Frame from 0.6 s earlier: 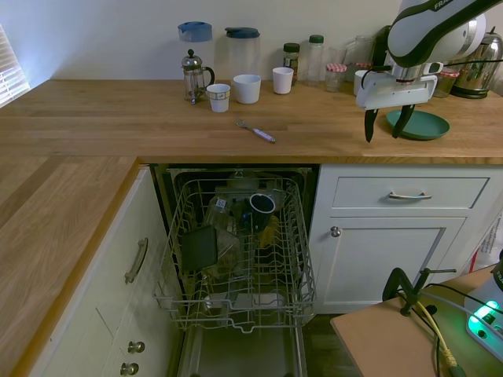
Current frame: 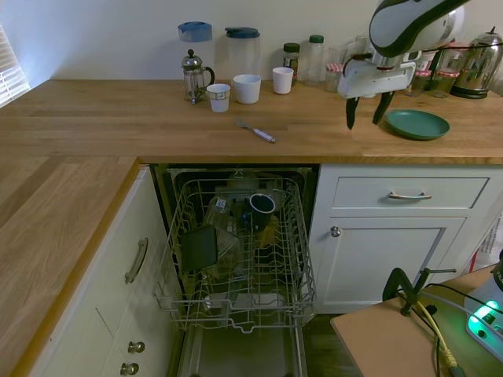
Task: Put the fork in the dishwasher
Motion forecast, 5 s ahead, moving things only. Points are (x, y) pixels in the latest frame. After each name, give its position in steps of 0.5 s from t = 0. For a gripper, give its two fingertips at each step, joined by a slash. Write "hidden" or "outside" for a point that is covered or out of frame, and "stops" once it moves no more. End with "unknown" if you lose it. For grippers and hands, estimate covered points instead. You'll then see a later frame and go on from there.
fork with white handle: (256, 131) (256, 131) (256, 131) (256, 131) (256, 131) (256, 131) (257, 131) (262, 130) (268, 126) (267, 122) (267, 118)
gripper: (376, 122)/(351, 127) (318, 105)/(297, 110) (276, 110)/(257, 116) (264, 118)/(246, 125) (266, 124)/(248, 131) (266, 125)/(248, 133) (262, 125)/(247, 132) (262, 126)/(256, 128) (269, 124)/(269, 125) (272, 107)/(271, 107) (266, 109)/(265, 109)

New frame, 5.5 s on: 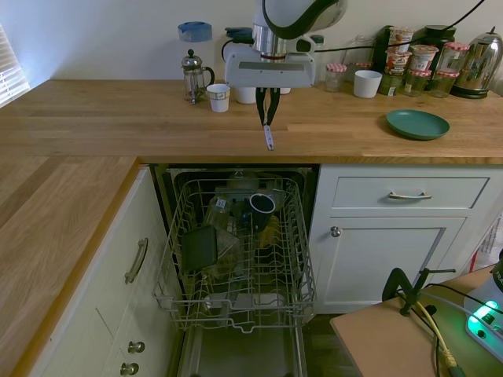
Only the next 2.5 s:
fork with white handle: (266, 129) (265, 170) (272, 214) (278, 240) (278, 252) (276, 259)
gripper: (266, 122)/(265, 122) (263, 163)/(262, 163) (270, 206)/(268, 206) (276, 235)/(274, 235) (275, 247)/(273, 247) (274, 252)/(273, 252)

